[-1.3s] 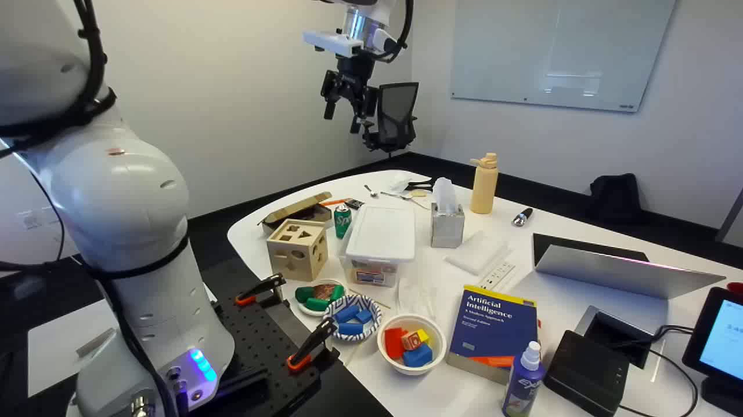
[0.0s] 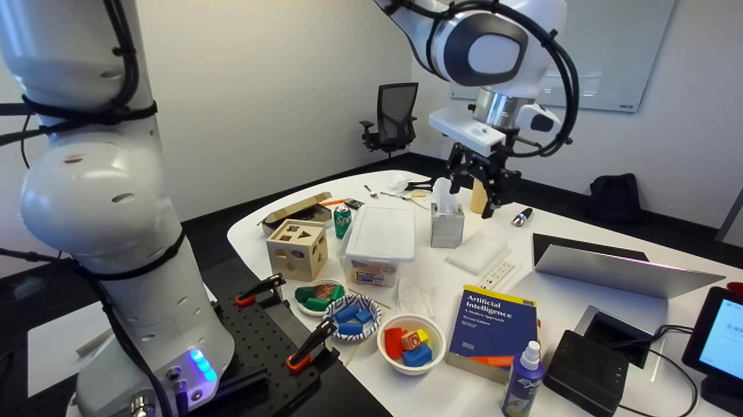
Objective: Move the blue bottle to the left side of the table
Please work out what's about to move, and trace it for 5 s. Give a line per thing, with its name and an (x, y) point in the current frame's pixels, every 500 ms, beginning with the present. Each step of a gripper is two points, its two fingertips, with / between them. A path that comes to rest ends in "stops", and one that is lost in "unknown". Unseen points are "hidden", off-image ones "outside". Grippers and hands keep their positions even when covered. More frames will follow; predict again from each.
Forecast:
blue spray bottle: (524, 383) (524, 383) (524, 383) (524, 383) (524, 383) (522, 383) (522, 382) (511, 365) (492, 307) (444, 236) (396, 201)
gripper: (486, 216)/(455, 194) (524, 273)/(493, 244) (534, 330)/(510, 291) (527, 364)/(513, 320) (533, 377)/(522, 335) (535, 383)/(527, 348) (535, 380)/(529, 356) (523, 363)/(517, 341) (507, 297)/(497, 281) (456, 218)/(444, 210) (404, 181)/(391, 176)

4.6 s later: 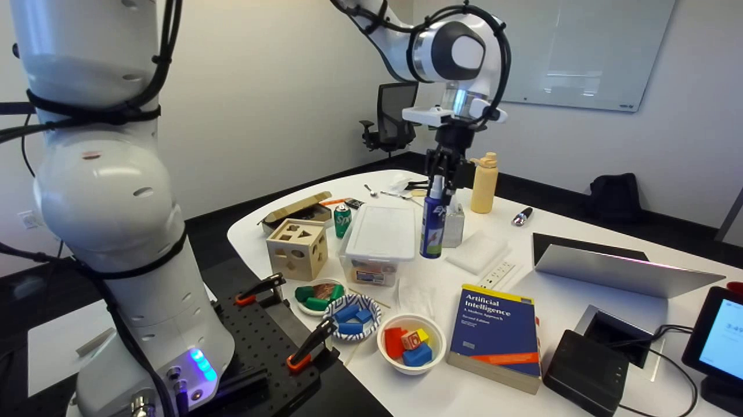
blue spray bottle: (433, 221) (386, 196) (364, 196) (343, 197) (328, 196) (331, 197) (337, 197) (341, 201) (345, 212) (344, 223) (342, 227)
gripper: (445, 206)/(432, 198) (395, 180)/(382, 175) (368, 181)/(355, 177) (350, 186)/(337, 181) (334, 187)/(321, 183) (342, 186)/(330, 182) (348, 186)/(335, 183) (351, 190)/(339, 186) (354, 200)/(342, 196) (354, 211)/(342, 207) (354, 219)/(336, 213)

